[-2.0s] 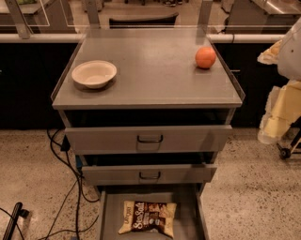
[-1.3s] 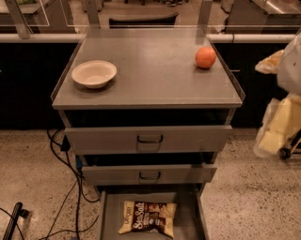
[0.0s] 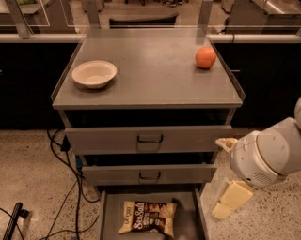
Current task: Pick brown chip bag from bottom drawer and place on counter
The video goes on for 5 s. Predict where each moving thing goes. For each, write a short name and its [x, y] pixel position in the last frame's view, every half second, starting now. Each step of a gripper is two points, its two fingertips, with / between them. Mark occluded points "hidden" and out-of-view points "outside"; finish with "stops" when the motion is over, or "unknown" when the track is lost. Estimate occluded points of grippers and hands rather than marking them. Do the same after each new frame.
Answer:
robot gripper with yellow fingers: [217, 142]/[216, 217] [210, 144]/[208, 218] [191, 153]/[184, 219] [186, 157]/[178, 217] [184, 166]/[174, 222] [184, 182]/[172, 236] [183, 195]/[172, 238] [179, 202]/[168, 238] [178, 203]/[166, 238] [177, 203]/[165, 238] [175, 202]/[163, 238]

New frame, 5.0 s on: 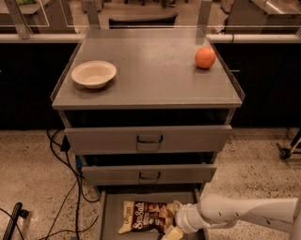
robot gripper with yellow fingers: [175, 202]/[163, 238] [175, 202]/[164, 238] [174, 204]/[164, 238] [172, 205]/[162, 238] [170, 205]/[159, 238] [168, 202]/[155, 237] [167, 200]/[151, 235] [165, 202]/[149, 235] [163, 206]/[150, 233] [158, 211]/[152, 226] [157, 214]/[152, 225]

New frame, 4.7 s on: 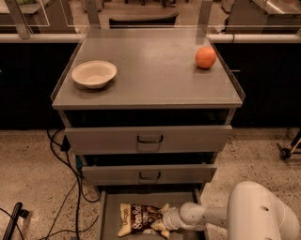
brown chip bag: [144, 220] [144, 220] [144, 217] [145, 214] [146, 210] [147, 210] [149, 210] [155, 201] [161, 195] [162, 195] [158, 204]
robot gripper with yellow fingers: [158, 212]/[152, 225] [156, 214]/[152, 224] [156, 213]/[152, 221] [157, 209]/[153, 217] [158, 205]/[154, 213] [160, 206]/[156, 214] [162, 206]/[158, 215] [168, 196]/[163, 205] [173, 189]/[169, 197] [176, 189]/[171, 198] [176, 197]/[172, 208]

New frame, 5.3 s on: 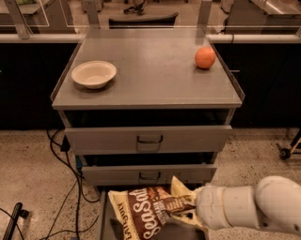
brown chip bag: [156, 210] [163, 199] [170, 181] [168, 174] [161, 149] [158, 111] [154, 94] [156, 87] [161, 69] [167, 65] [166, 73]
robot gripper with yellow fingers: [177, 203]/[172, 215] [192, 191]/[186, 205] [206, 168]/[199, 185] [202, 159]/[196, 176] [193, 131]/[188, 148] [185, 96]/[181, 111] [179, 81]/[174, 93] [180, 74]/[175, 87] [181, 58]/[176, 70] [185, 55]/[180, 67] [181, 63]/[176, 74]

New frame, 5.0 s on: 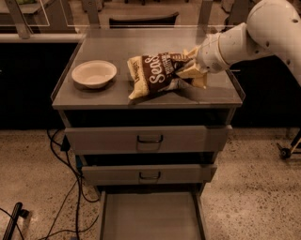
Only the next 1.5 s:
robot gripper with yellow fingers: [181, 63]/[176, 74] [181, 67]/[176, 78] [182, 65]/[177, 79] [183, 63]/[177, 81]

